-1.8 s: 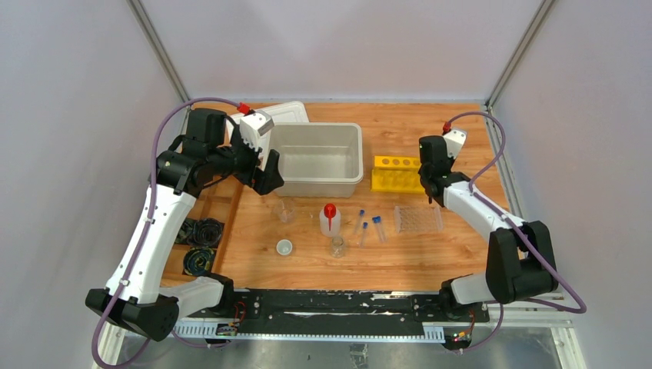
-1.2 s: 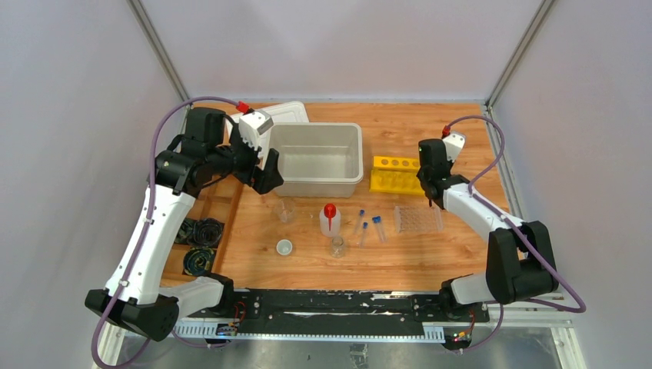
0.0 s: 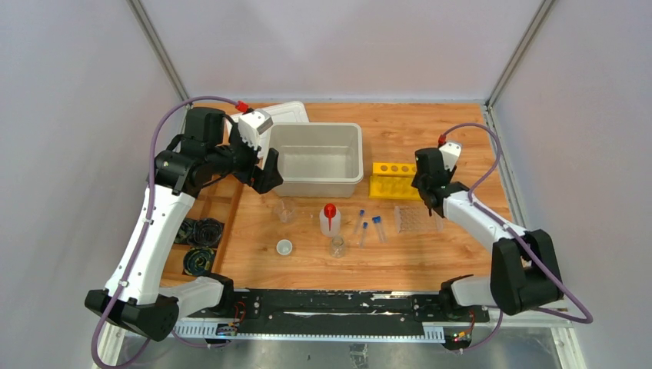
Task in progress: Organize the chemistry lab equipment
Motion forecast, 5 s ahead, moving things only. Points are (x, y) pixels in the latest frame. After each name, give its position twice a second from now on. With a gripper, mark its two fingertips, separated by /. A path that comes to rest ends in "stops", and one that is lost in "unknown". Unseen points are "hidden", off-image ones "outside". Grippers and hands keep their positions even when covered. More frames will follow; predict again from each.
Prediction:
blue-capped test tube: (378, 229) (378, 229) (378, 229) (378, 229) (378, 229) (373, 216) (336, 181) (289, 167) (283, 164) (279, 168) hidden
robot's left gripper: (259, 161)/(283, 179) (259, 161)/(282, 180) (257, 161)/(281, 180) (257, 161)/(281, 180) (257, 161)/(281, 180) (258, 158)/(281, 178) (269, 162)/(289, 183) (276, 164)/(290, 182) (283, 172)/(286, 176) (281, 179)/(283, 182) (279, 179)/(282, 183)
robot's right gripper: (422, 178)/(436, 183) (391, 190)/(402, 192) (374, 219)/(378, 219) (372, 225)/(377, 225) (372, 226)/(377, 226) (370, 210)/(373, 210) (321, 164)/(323, 163) (281, 163)/(283, 163) (276, 158)/(279, 157) (277, 150)/(290, 149) (271, 166)/(279, 164)

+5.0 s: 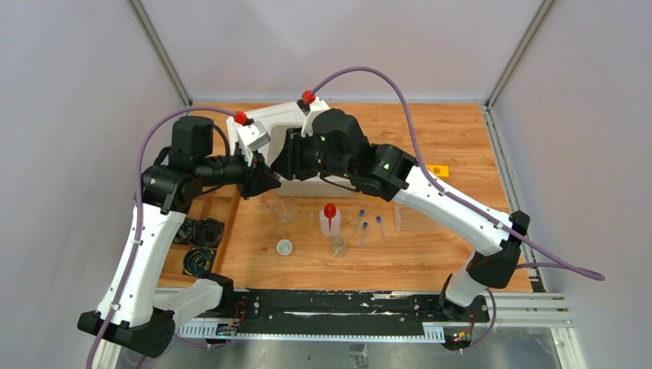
robot's left gripper: (279, 179)/(282, 183) (279, 180)/(281, 184) (269, 166)/(287, 190) (264, 164)/(285, 186) stops
robot's right gripper: (272, 166)/(279, 165) (275, 160)/(276, 159) (307, 162)/(309, 161) (404, 191)/(406, 190) (408, 194)/(410, 194) (405, 197)/(407, 197) (405, 197)/(407, 197) (407, 199)/(409, 199) (405, 203)/(407, 203) (402, 200)/(404, 200) (398, 194)/(416, 198)

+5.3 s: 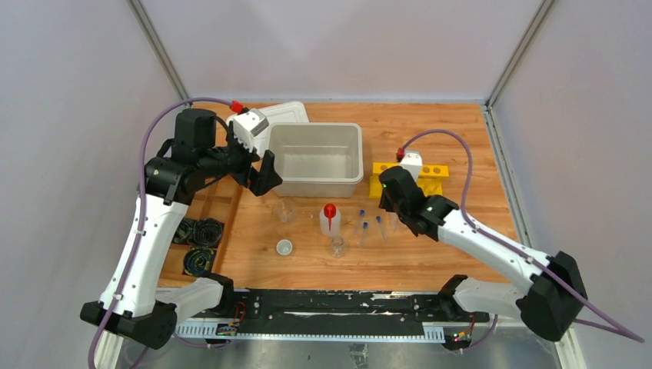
blue-capped test tube: (382, 228) (382, 228) (382, 228) (378, 221) (336, 177) (302, 167) (287, 168) (282, 171) hidden hidden (339, 176)
robot's left gripper: (260, 159)/(282, 179) (256, 158)/(280, 177) (255, 157)/(279, 177) (255, 155)/(279, 176) (265, 159)/(285, 181) (279, 169)/(292, 182) (288, 177)/(291, 181) (286, 179)/(288, 182) (282, 182)/(284, 186) (280, 184)/(283, 188) (266, 170)/(285, 193)
robot's right gripper: (383, 195)/(391, 196) (370, 219)/(382, 219) (374, 223)/(380, 223) (375, 210)/(375, 210) (333, 168)/(333, 168) (294, 160)/(294, 160) (285, 161)/(285, 161) (275, 154)/(290, 155) (276, 166)/(288, 164) (276, 167)/(278, 167) (360, 164)/(362, 163)

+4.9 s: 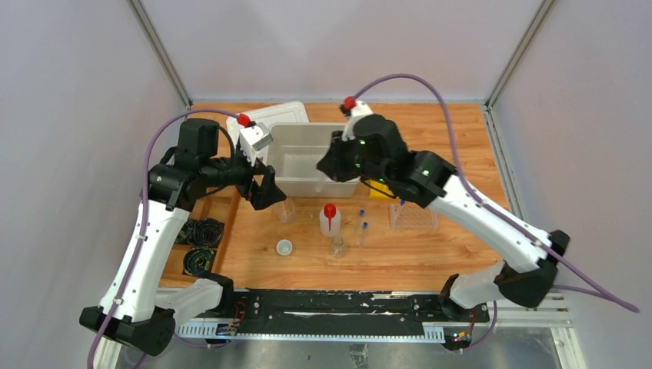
robot's left gripper: (269, 172)/(287, 195) (262, 168)/(283, 188) (260, 168)/(282, 188) (259, 168)/(282, 188) (259, 168)/(282, 188) (259, 168)/(282, 188) (259, 167)/(281, 187) stops
robot's right gripper: (320, 165)/(322, 164) (405, 198)/(408, 198) (402, 208)/(404, 208) (400, 205)/(402, 205) (402, 209)/(404, 209) (402, 212)/(404, 212) (399, 213)/(408, 213) (387, 194)/(400, 195) (361, 224)/(372, 224) (362, 228)/(369, 228) (366, 216)/(366, 216)

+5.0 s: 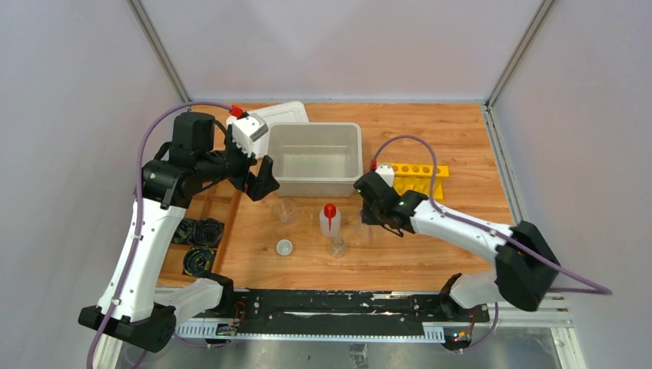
blue-capped test tube: (368, 228) (346, 184) (307, 172) (290, 166) hidden hidden (296, 180) hidden hidden hidden hidden
robot's left gripper: (257, 162)/(280, 184) (261, 161)/(283, 183) (271, 167)/(288, 185) (286, 176)/(292, 182) (286, 178)/(288, 181) (282, 183)/(284, 187) (280, 184)/(283, 189) (265, 166)/(284, 189) stops
robot's right gripper: (366, 216)/(366, 216) (347, 174)/(347, 174) (295, 162)/(295, 162) (287, 156)/(287, 156) (278, 151)/(292, 151) (277, 165)/(290, 163) (280, 166)/(281, 166) (384, 169)/(385, 169) (425, 198)/(426, 198) stops

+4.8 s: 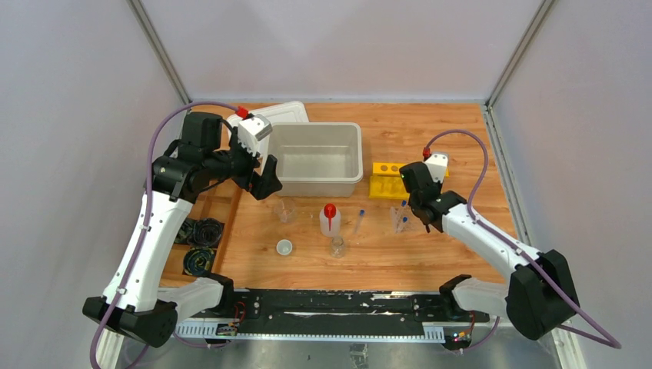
blue-capped test tube: (359, 222) (359, 222) (359, 222) (359, 222) (359, 222) (359, 223) (365, 220) (338, 197) (295, 170) (282, 167) (279, 169)
robot's left gripper: (260, 165)/(282, 185) (260, 165)/(282, 185) (259, 164)/(282, 184) (260, 163)/(282, 182) (258, 162)/(281, 182) (258, 162)/(281, 182) (258, 162)/(281, 183) (267, 166)/(286, 187) (276, 171)/(290, 188) (283, 178)/(285, 180) (279, 183)/(280, 186)
robot's right gripper: (423, 196)/(424, 196) (422, 201)/(423, 201) (415, 200)/(429, 203) (380, 187)/(390, 189) (357, 211)/(367, 212) (357, 216)/(365, 217) (370, 217)/(370, 217) (348, 176)/(348, 176) (286, 162)/(286, 162) (280, 157)/(286, 157) (275, 152)/(286, 150)

